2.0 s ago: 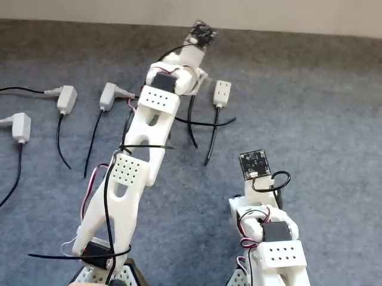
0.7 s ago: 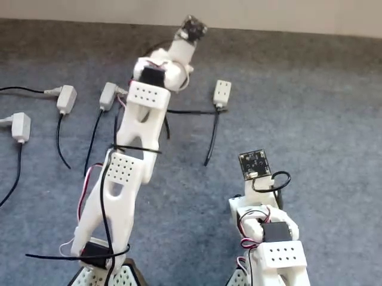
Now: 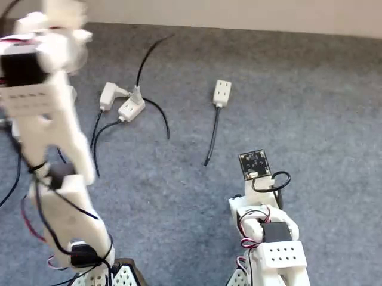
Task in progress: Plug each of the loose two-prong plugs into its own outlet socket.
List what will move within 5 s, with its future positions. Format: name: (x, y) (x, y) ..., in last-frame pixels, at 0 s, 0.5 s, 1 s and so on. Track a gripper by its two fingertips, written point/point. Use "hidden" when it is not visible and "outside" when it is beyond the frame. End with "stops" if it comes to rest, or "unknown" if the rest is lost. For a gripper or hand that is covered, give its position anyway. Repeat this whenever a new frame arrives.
left gripper: (58, 48)/(67, 49) (116, 115)/(122, 121) (195, 181)/(197, 188) (220, 189)/(222, 197) (176, 144)/(186, 153) (166, 107)/(177, 116) (185, 99)/(196, 108) (204, 117)/(215, 128) (212, 129)/(222, 141) (213, 130)/(221, 139) (207, 119)/(214, 125)
right gripper: (252, 213)/(260, 212) (282, 212)/(290, 212) (302, 214)/(311, 215) (304, 214)/(313, 216) (304, 213)/(312, 215) (306, 212)/(314, 214) stops

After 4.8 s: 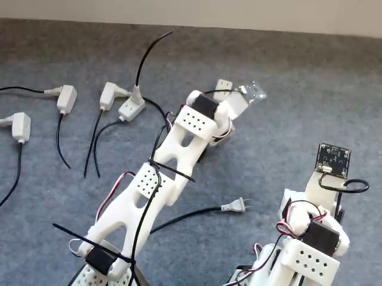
white outlet socket with black cord: (217, 107) (215, 107) (215, 107) (215, 107) (215, 107) (213, 109) (201, 120) (182, 138) (164, 156) (164, 156) (170, 147)
left gripper: (212, 127)/(218, 133) (200, 107)/(207, 113) (192, 108)/(201, 115) (197, 112)/(206, 119) (201, 118)/(209, 124) (203, 122)/(209, 127) (190, 133)/(195, 138) (166, 149)/(171, 154) (142, 165)/(147, 170) (157, 144)/(171, 159) (166, 141)/(180, 155)

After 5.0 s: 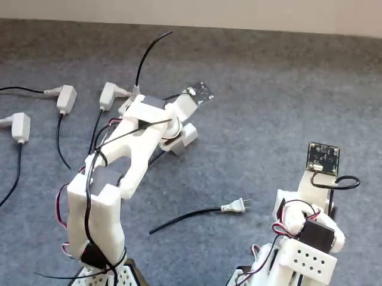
white outlet socket with black cord: (170, 147) (170, 147) (170, 147) (168, 144) (168, 144) (167, 145) (167, 148) hidden (154, 210) (150, 200) (149, 200)
left gripper: (166, 141)/(180, 155) (167, 133)/(182, 149) (166, 127)/(180, 142) (156, 123)/(169, 136) (163, 123)/(177, 137) (165, 130)/(176, 144) (164, 138)/(173, 153) (161, 178)/(167, 189) (158, 201)/(162, 213) (155, 192)/(161, 204) (124, 175)/(135, 184)
right gripper: (301, 210)/(309, 212) (301, 210)/(309, 212) (301, 210)/(309, 212) (301, 210)/(309, 212) (301, 210)/(309, 212) (299, 210)/(307, 211) (297, 210)/(305, 211) (296, 210)/(304, 211) (295, 210)/(304, 211) (295, 210)/(304, 211) (273, 207)/(287, 204)

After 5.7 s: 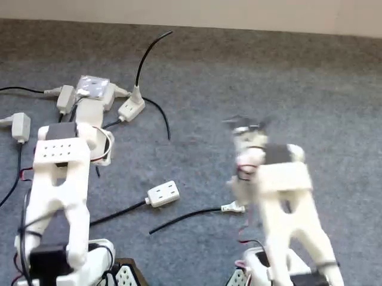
white two-prong plug with black cord: (214, 211) (214, 211) (214, 211) (213, 210) hidden hidden hidden (161, 122) (192, 171) (223, 219) (223, 219)
white outlet socket with black cord: (148, 201) (148, 201) (148, 201) (148, 201) (145, 194) (145, 193) (147, 196) (149, 200) stops
left gripper: (81, 152)/(98, 155) (76, 153)/(94, 155) (76, 155)/(94, 156) (77, 155)/(95, 157) (86, 153)/(104, 156) (98, 153)/(125, 165) (107, 157)/(144, 178) (116, 161)/(162, 191) (107, 156)/(155, 181) (98, 151)/(149, 170) (97, 153)/(147, 172)
right gripper: (242, 201)/(263, 195) (228, 202)/(240, 189) (227, 210)/(228, 194) (226, 214)/(226, 203) (226, 198)/(228, 192) (210, 180)/(214, 176) (190, 169)/(195, 166) (169, 157)/(176, 157) (191, 174)/(199, 171) (213, 191)/(222, 185) (221, 203)/(235, 196)

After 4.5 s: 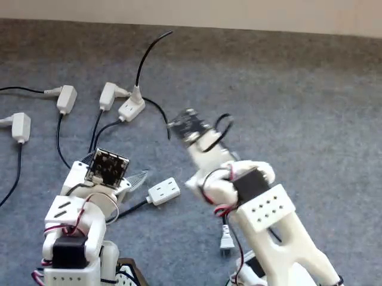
white two-prong plug with black cord: (223, 219) (223, 219) (223, 219) (223, 219) (223, 219) (221, 222) (216, 211) (202, 140) (177, 116) (167, 123) (166, 127)
left gripper: (98, 151)/(149, 170) (97, 153)/(147, 172) (97, 156)/(148, 174) (97, 156)/(148, 174) (97, 156)/(148, 174) (97, 156)/(148, 174) (97, 157)/(148, 175) (96, 160)/(150, 183) (108, 149)/(161, 181) (112, 135)/(162, 162) (112, 134)/(165, 156)
right gripper: (213, 191)/(222, 185) (221, 203)/(235, 196) (222, 223)/(240, 217) (219, 233)/(235, 226) (217, 237)/(232, 229) (216, 241)/(229, 235) (215, 232)/(224, 228) (211, 168)/(220, 165) (189, 144)/(198, 140) (176, 149)/(185, 146) (172, 153)/(181, 150)

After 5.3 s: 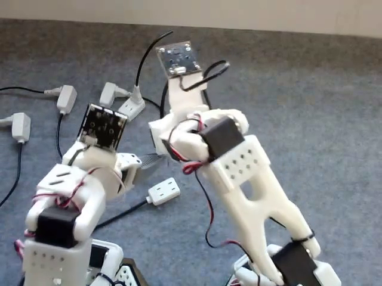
white two-prong plug with black cord: (166, 129) (190, 134) (192, 149) (188, 162) (186, 167) (189, 165) (194, 159) (190, 162) hidden hidden (193, 124)
left gripper: (112, 135)/(167, 154) (114, 132)/(167, 151) (90, 134)/(142, 145) (54, 133)/(107, 134) (22, 132)/(70, 124) (0, 134)/(33, 119) (0, 140)/(8, 124) (0, 140)/(8, 124) (0, 137)/(23, 122) (13, 132)/(54, 121) (66, 124)/(121, 124)
right gripper: (171, 153)/(180, 151) (178, 157)/(187, 155) (177, 171)/(186, 169) (172, 182)/(181, 180) (170, 186)/(179, 185) (173, 184)/(182, 182) (178, 178)/(187, 177) (174, 183)/(183, 181) (173, 175)/(182, 173) (173, 163)/(182, 160) (176, 148)/(184, 143)

